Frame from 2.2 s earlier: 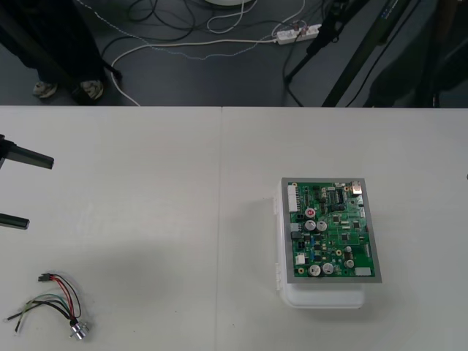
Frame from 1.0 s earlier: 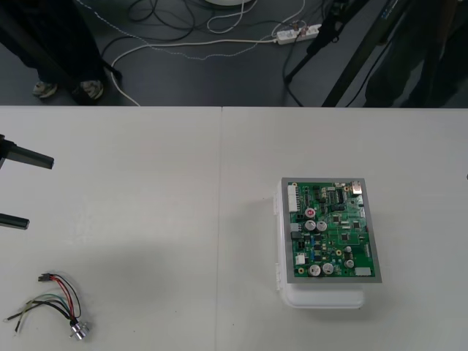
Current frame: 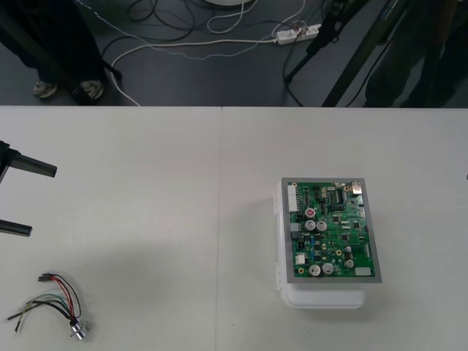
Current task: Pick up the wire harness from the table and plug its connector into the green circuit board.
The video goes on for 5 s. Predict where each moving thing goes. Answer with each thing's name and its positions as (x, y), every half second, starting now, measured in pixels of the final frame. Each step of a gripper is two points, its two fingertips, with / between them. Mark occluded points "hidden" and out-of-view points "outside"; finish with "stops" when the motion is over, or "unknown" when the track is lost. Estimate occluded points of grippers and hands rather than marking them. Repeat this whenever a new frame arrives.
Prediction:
robot's left gripper: (26, 230)/(50, 178) (32, 239)/(59, 186) (41, 264)/(78, 216) (24, 295)/(75, 265) (15, 315)/(69, 306) (21, 318)/(66, 336) (44, 300)/(61, 344) (64, 283)/(52, 330) (76, 288)/(59, 332) (87, 291)/(60, 330) (74, 296)/(47, 334)
robot's right gripper: outside/(467, 179) outside/(448, 200) outside/(455, 188) outside outside (442, 225)/(425, 169) (425, 220)/(411, 162) (407, 233)/(393, 174) (409, 227)/(396, 167) (410, 225)/(397, 165) (411, 224)/(399, 165)

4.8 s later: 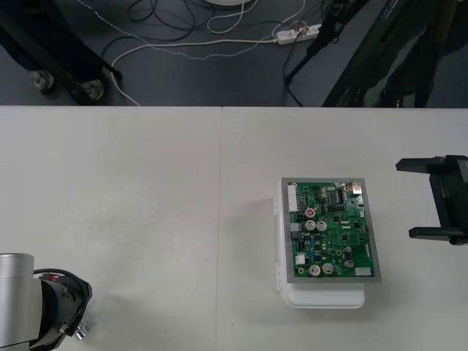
robot's left gripper: (78, 296)/(50, 335) (74, 302)/(47, 340) (79, 324)/outside (82, 327)/outside (86, 319)/outside (85, 319)/outside (85, 319)/outside (85, 318)/outside (80, 320)/(63, 341) (73, 323)/(61, 337) (69, 315)/(59, 330)
robot's right gripper: (410, 224)/(399, 165) (411, 223)/(400, 165) (410, 220)/(402, 163) (415, 214)/(411, 158) (419, 210)/(416, 155) (422, 206)/(420, 151) (422, 206)/(420, 151) (417, 209)/(412, 151) (411, 215)/(404, 154) (410, 218)/(400, 158) (409, 219)/(398, 158)

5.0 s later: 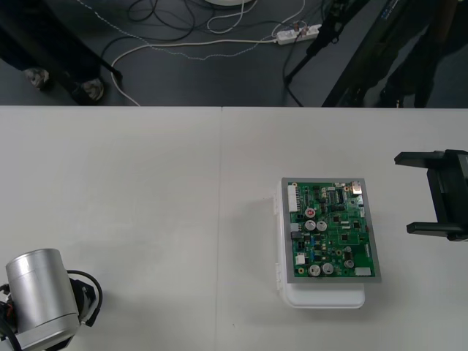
wire harness: hidden hidden (57, 273) (58, 247) (59, 223) (62, 203) (70, 186) (85, 172) (104, 151) (142, 154) (186, 177)
robot's left gripper: (69, 315)/(59, 330) (76, 304)/(66, 320) (76, 283)/(68, 300) (71, 241)/(72, 257) (55, 195)/(63, 209) (36, 162)/(50, 168) (35, 151)/(47, 138) (46, 150)/(51, 126) (60, 139)/(60, 112) (109, 162)/(111, 139) (142, 198)/(147, 176)

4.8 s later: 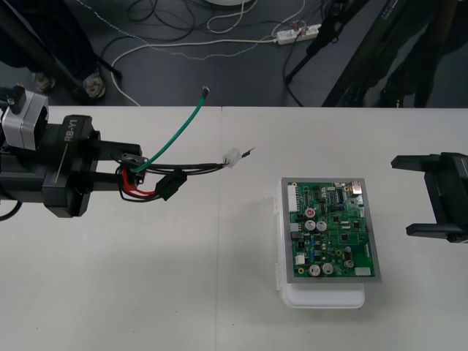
wire harness: (170, 159) (211, 203) (242, 226) (264, 239) (282, 251) (301, 262) (269, 249) (243, 231) (234, 226) (234, 233) (234, 240)
robot's left gripper: (133, 182)/(137, 160) (166, 230)/(173, 208) (198, 267)/(208, 251) (229, 326)/(240, 310) (253, 321)/(258, 317) (257, 334)/(265, 327) (234, 328)/(242, 321) (200, 291)/(210, 285) (197, 290)/(207, 284) (195, 299)/(204, 292) (190, 311)/(201, 303)
robot's right gripper: (408, 221)/(394, 162) (408, 221)/(394, 162) (407, 222)/(393, 163) (407, 222)/(394, 163) (407, 222)/(393, 163) (407, 222)/(392, 163) (409, 220)/(392, 161) (414, 216)/(397, 156) (415, 215)/(397, 154) (401, 210)/(373, 152) (372, 187)/(345, 133)

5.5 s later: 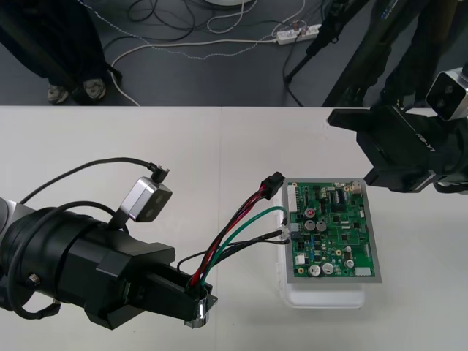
wire harness: (234, 247) (234, 247) (234, 247) (234, 247) (234, 247) (234, 247) (235, 248) (237, 248) (240, 246) (246, 235) (253, 227)
robot's left gripper: (190, 313)/(201, 304) (190, 313)/(201, 304) (190, 313)/(201, 304) (190, 313)/(201, 304) (190, 313)/(201, 304) (190, 313)/(201, 304) (190, 313)/(201, 304) (190, 313)/(201, 304) (191, 313)/(202, 303) (179, 330)/(212, 296) (179, 327)/(212, 294)
robot's right gripper: (369, 170)/(334, 117) (351, 166)/(314, 111) (345, 175)/(298, 120) (336, 191)/(278, 129) (324, 207)/(258, 146) (325, 220)/(253, 153) (303, 213)/(259, 173) (281, 198)/(273, 190) (285, 194)/(276, 186) (287, 193)/(278, 185) (299, 189)/(290, 182)

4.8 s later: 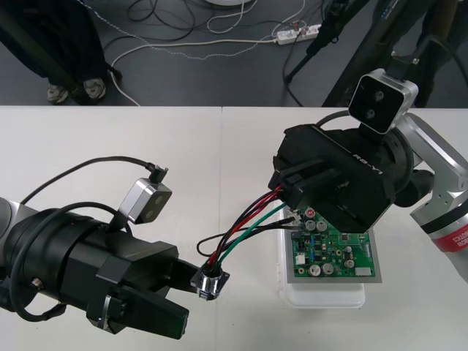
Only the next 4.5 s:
wire harness: (249, 233) (260, 218) (293, 209) (326, 199) (320, 186) (307, 175) (300, 175) (290, 184) (283, 200) (279, 207)
robot's left gripper: (179, 329)/(212, 295) (171, 299)/(201, 267) (178, 236)/(193, 204) (170, 200)/(185, 165) (157, 154)/(172, 120) (162, 148)/(168, 97) (166, 149)/(176, 98) (189, 173)/(201, 116) (202, 187)/(218, 123) (218, 202)/(237, 136)
robot's right gripper: (289, 192)/(280, 184) (325, 182)/(317, 174) (369, 167)/(361, 159) (379, 172)/(372, 165) (356, 152)/(353, 145) (331, 145)/(330, 138) (314, 146)/(313, 139) (304, 160)/(304, 152) (294, 180)/(294, 171) (288, 185)/(289, 176)

